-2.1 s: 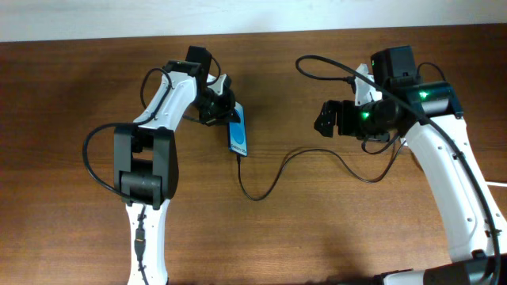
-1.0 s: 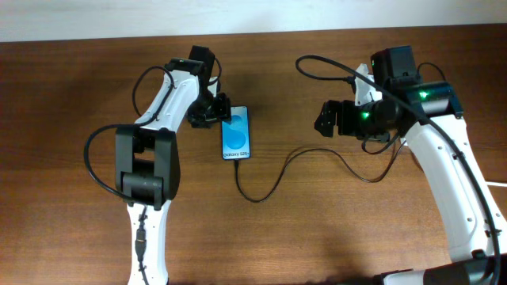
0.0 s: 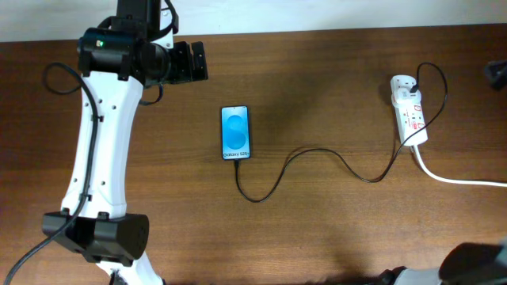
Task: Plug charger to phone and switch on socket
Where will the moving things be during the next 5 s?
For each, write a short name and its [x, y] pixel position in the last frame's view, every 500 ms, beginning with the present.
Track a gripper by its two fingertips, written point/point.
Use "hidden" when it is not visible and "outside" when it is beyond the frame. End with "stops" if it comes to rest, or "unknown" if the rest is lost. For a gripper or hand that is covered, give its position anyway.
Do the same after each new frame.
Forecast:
robot's right gripper: [489, 68]/outside [479, 85]/[503, 112] [439, 99]/[462, 123] [422, 108]/[448, 129] [422, 105]/[448, 126] [418, 105]/[444, 124] [416, 107]/[442, 127] [417, 109]/[442, 129] [483, 94]/outside [461, 56]/[504, 76] [381, 98]/[425, 103]

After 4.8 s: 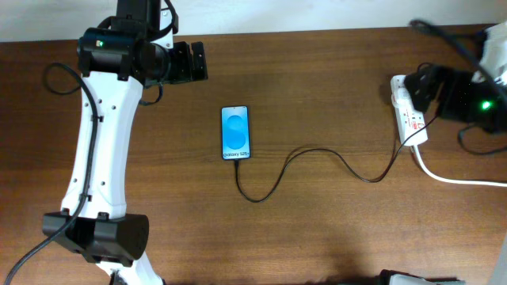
robot's left gripper: [162, 75]/[204, 67] [162, 75]/[204, 67] [162, 75]/[204, 67] [162, 75]/[203, 68] [162, 75]/[203, 68] [162, 75]/[204, 68] [162, 75]/[204, 68] [162, 75]/[203, 68] [157, 81]/[199, 73] [141, 112]/[186, 111] [135, 148]/[182, 154]
robot's right gripper: [402, 84]/[447, 92] [379, 106]/[423, 111] [362, 109]/[409, 96] [359, 141]/[407, 124] [343, 169]/[387, 152] [342, 174]/[386, 158] [336, 181]/[375, 166] stops

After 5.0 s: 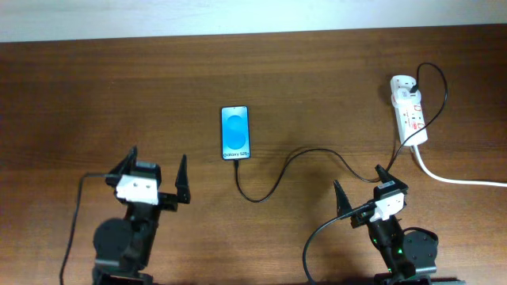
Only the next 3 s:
robot's left gripper: [135, 150]/[182, 156] [133, 172]/[177, 173] [132, 181]/[175, 181] stops

